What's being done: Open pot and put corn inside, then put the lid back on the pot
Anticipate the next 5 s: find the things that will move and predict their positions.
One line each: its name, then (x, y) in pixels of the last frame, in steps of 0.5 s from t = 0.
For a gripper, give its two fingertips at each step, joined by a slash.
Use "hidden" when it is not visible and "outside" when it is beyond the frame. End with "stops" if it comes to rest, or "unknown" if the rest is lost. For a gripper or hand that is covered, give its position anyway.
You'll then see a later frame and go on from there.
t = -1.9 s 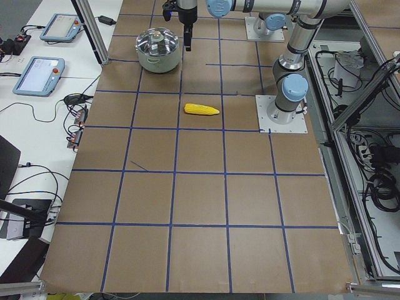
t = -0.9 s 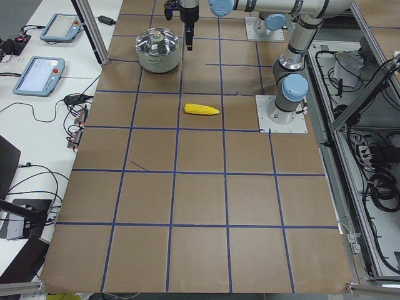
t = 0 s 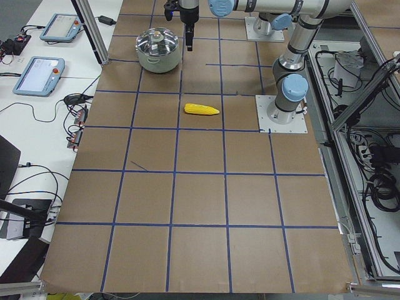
glass pot lid: (157, 41) (157, 41) (157, 41) (157, 41) (157, 41) (157, 41) (157, 41) (156, 38) (154, 35) (153, 20) (152, 8)
robot's left gripper: (190, 51)/(191, 38) (190, 52)/(191, 39) (190, 52)/(191, 39) (190, 52)/(191, 39) (190, 52)/(191, 39) (190, 52)/(191, 39) (190, 52)/(191, 39) (190, 52)/(191, 39) (190, 52)/(191, 39) (188, 62)/(189, 49) (186, 93)/(189, 79)
robot's right gripper: (171, 15)/(171, 6) (161, 31)/(160, 21) (160, 36)/(158, 27) (159, 40)/(159, 30) (156, 40)/(157, 30) (154, 41)/(155, 32) (155, 41)/(156, 32) (156, 39)/(157, 34) (153, 32)/(153, 27) (148, 10)/(148, 4) outside

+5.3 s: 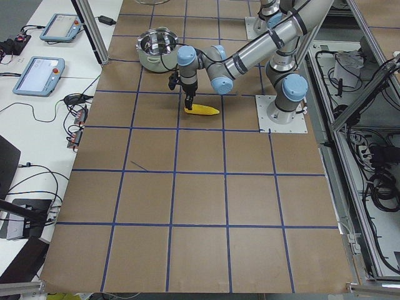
glass pot lid: (152, 0) (152, 0) (152, 0) (152, 0) hidden hidden hidden hidden hidden hidden (150, 24)
yellow corn cob: (201, 109) (201, 110) (199, 108) (192, 98) (177, 73) (162, 48) (159, 43) (159, 43) (159, 44) (158, 48) (158, 52)
robot's left gripper: (191, 109)/(194, 96) (194, 115)/(197, 104) (196, 113)/(197, 107) (185, 100)/(186, 96) (165, 69)/(165, 66) (153, 46)/(154, 43) (151, 43)/(152, 40) (153, 44)/(154, 41) (153, 47)/(154, 38) (151, 50)/(152, 37) (161, 58)/(163, 45)
robot's right gripper: outside outside outside outside outside outside outside outside outside outside (148, 19)/(148, 14)

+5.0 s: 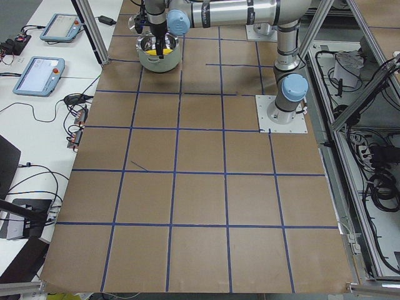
glass pot lid: (150, 24) (153, 31) (156, 38) stops
robot's left gripper: (163, 58)/(164, 45) (176, 52)/(177, 39) (180, 47)/(180, 34) (185, 48)/(186, 35) stops
robot's right gripper: (148, 21)/(148, 16) (154, 35)/(154, 29) (155, 37)/(155, 32) stops

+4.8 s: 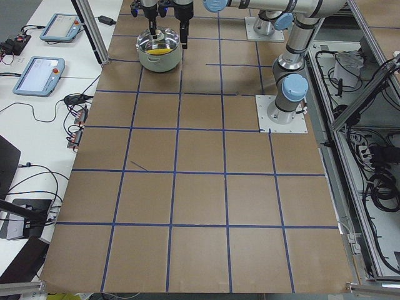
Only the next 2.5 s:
robot's right gripper: (156, 40)/(156, 34) (150, 31)/(151, 22) (152, 10)/(153, 0) outside outside outside

